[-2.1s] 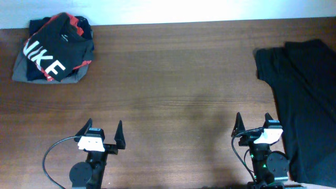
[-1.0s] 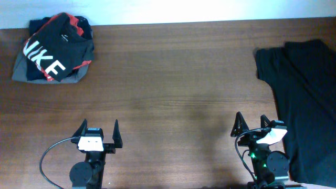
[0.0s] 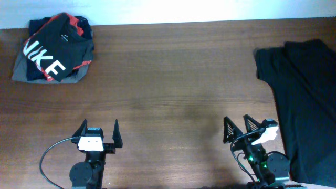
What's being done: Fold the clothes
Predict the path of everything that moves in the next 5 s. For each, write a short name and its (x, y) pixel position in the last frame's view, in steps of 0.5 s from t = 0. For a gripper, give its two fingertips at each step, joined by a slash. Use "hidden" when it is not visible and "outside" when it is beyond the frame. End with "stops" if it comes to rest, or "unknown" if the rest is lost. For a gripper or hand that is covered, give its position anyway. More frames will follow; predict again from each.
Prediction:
black t-shirt: (310, 105) (310, 105) (310, 105) (310, 105) (310, 105) (310, 105) (309, 105) (290, 100) (255, 95) (222, 95) (202, 96)
robot's right gripper: (226, 118)/(244, 116) (233, 112)/(254, 103) (245, 53)/(274, 54) (249, 59)/(274, 60) (258, 70)/(281, 72) (253, 76)/(274, 76) (260, 75)/(261, 75) (228, 68)/(229, 68) (166, 76)/(166, 76) (132, 99)/(140, 95) (207, 49)/(225, 52)

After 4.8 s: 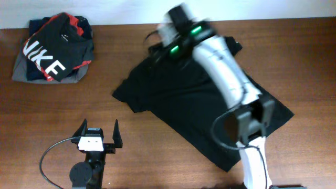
black t-shirt: (202, 96) (202, 96) (202, 96) (202, 96) (202, 96) (202, 96) (202, 96) (202, 96) (205, 95) (225, 88) (225, 88)
robot's right gripper: (157, 59)/(174, 58) (253, 53)/(271, 61) (282, 74)/(312, 88) (291, 105)/(313, 123) (284, 103)/(302, 119) (281, 106)/(297, 121) (281, 106)/(296, 119) (286, 109)/(292, 114) (296, 98)/(296, 98) (325, 61)/(329, 65) (327, 55)/outside

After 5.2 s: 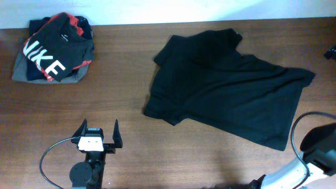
robot's left gripper: (85, 121)/(114, 120) (85, 121)/(114, 120) (85, 121)/(114, 120) (85, 121)/(114, 120) (85, 121)/(114, 120) (85, 121)/(114, 120) (85, 121)/(114, 120) (85, 121)/(114, 120) (95, 114)/(124, 120) (98, 104)/(127, 109) (122, 98)/(146, 100)
robot's right gripper: (329, 58)/outside (335, 79)/outside (316, 116)/(333, 149) (286, 133)/(293, 160) (276, 137)/(281, 161) (274, 138)/(278, 156) (276, 140)/(278, 151) stops

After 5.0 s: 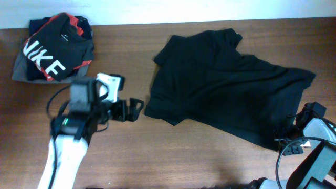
black t-shirt: (225, 88) (225, 88) (226, 88) (226, 88) (226, 89) (227, 90) (227, 90) (221, 91) (207, 94) (195, 98) (185, 102)
robot's left gripper: (120, 98)/(143, 101) (132, 105)/(153, 104) (139, 106)/(159, 106) (144, 108)/(161, 108) (144, 107)/(159, 107) (142, 107)/(155, 107) (148, 108)/(148, 108) (135, 106)/(135, 106) (121, 109)/(121, 109) (102, 120)/(102, 120) (97, 128)/(97, 128)
robot's right gripper: (276, 141)/(279, 152) (275, 142)/(279, 153) (275, 142)/(278, 153) (275, 142)/(278, 153) (273, 145)/(277, 155) (274, 145)/(277, 156) (275, 146)/(278, 155) (278, 150)/(278, 151) (278, 149)/(278, 149) (280, 144)/(280, 144) (280, 141)/(280, 141)

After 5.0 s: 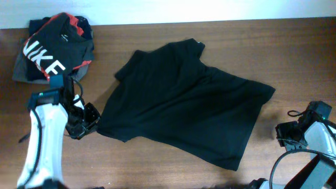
black t-shirt: (184, 102) (183, 103) (183, 103) (183, 103) (183, 103) (183, 103) (183, 103) (181, 103) (178, 102) stops
robot's left gripper: (97, 128)/(97, 128) (81, 122)/(102, 106) (120, 63)/(120, 63) (142, 62)/(142, 62) (145, 69)/(145, 69) (144, 72)/(144, 72) (140, 75)/(140, 75) (136, 76)/(136, 76) (121, 75)/(121, 75) (116, 78)/(116, 78) (122, 78)/(122, 78)
robot's right gripper: (280, 141)/(280, 141) (277, 136)/(278, 140) (251, 94)/(266, 106) (250, 108)/(250, 108) (245, 119)/(245, 119) (244, 123)/(244, 123) (246, 124)/(246, 124) (247, 125)/(247, 125) (251, 127)/(251, 127) (268, 122)/(268, 122) (273, 104)/(274, 104)

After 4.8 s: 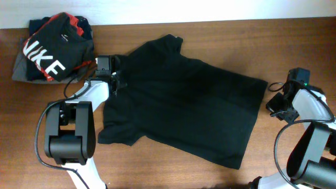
black t-shirt: (176, 101) (176, 101) (176, 101) (176, 101) (176, 101) (176, 101) (176, 101) (175, 99) (171, 94) (168, 88) (165, 86)
robot's left gripper: (116, 79)/(116, 79) (145, 55)/(146, 55) (151, 49)/(164, 50) (153, 41)/(164, 43) (151, 39)/(153, 39) (153, 47)/(153, 47) (153, 46)/(153, 46) (142, 42)/(142, 42) (125, 41)/(125, 41) (116, 42)/(116, 42) (105, 42)/(110, 41)
robot's right gripper: (276, 114)/(277, 114) (265, 94)/(267, 95) (252, 92)/(261, 99) (251, 96)/(260, 102) (251, 96)/(260, 103) (254, 100)/(255, 101) (253, 95)/(253, 95) (251, 88)/(251, 88) (249, 72)/(249, 72) (241, 59)/(241, 59) (231, 49)/(249, 59)

